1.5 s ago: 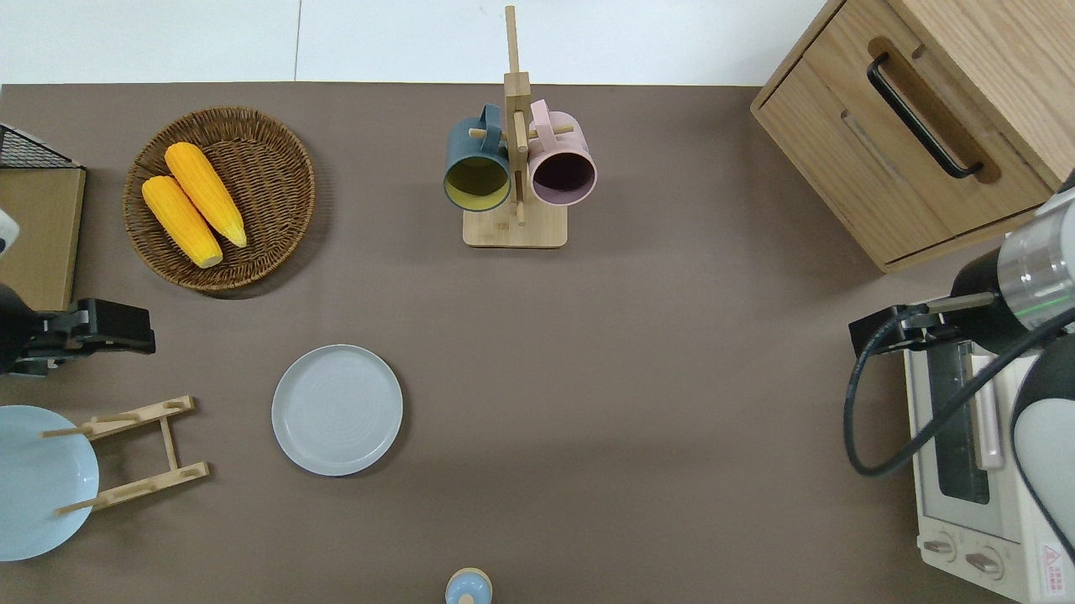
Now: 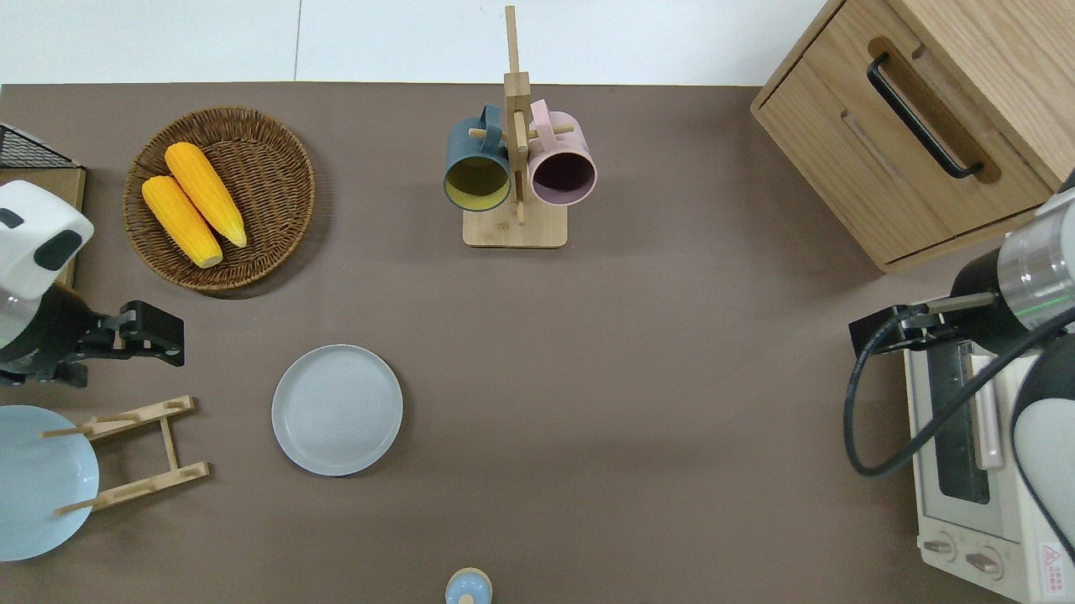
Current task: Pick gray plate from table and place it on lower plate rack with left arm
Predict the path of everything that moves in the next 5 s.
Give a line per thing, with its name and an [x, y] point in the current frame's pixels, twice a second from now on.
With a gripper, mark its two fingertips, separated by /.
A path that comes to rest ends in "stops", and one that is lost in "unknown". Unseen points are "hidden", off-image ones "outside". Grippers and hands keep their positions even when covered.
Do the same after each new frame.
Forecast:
gray plate: [338, 409] [338, 409] [338, 409] [338, 409] [338, 409] [337, 409] [335, 408] [313, 404] [255, 407] [159, 420] [91, 451]
left gripper: [81, 379]/[67, 379] [159, 386]/[143, 390] [237, 394]/[220, 401] [299, 399]/[280, 409] [297, 397]/[280, 408] [296, 396]/[281, 408] [296, 396]/[283, 405] [265, 390]/[254, 400] [209, 389]/[197, 399] [126, 394]/[114, 404] [56, 408]/[46, 416]

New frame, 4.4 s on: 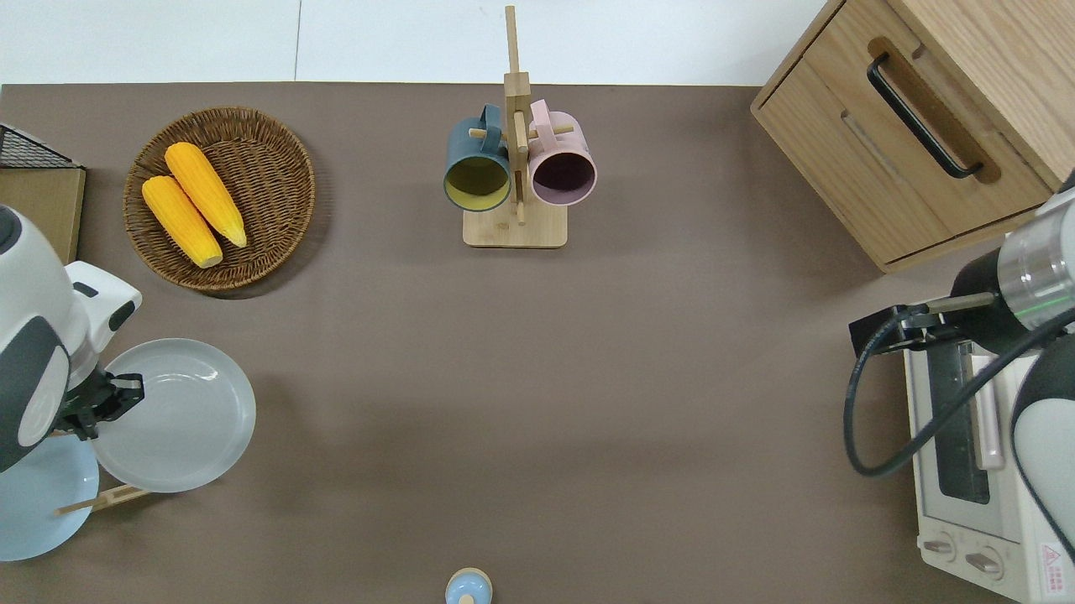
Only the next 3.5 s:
gray plate: [173, 414] [105, 445] [94, 457] [113, 453] stops
left gripper: [139, 391]/[128, 401] [70, 405]/[60, 414] [59, 426]/[47, 433] [68, 447]/[31, 451] [83, 451]/[12, 455] [110, 423]/[27, 434] [80, 384]/[25, 392] [24, 346]/[10, 346]

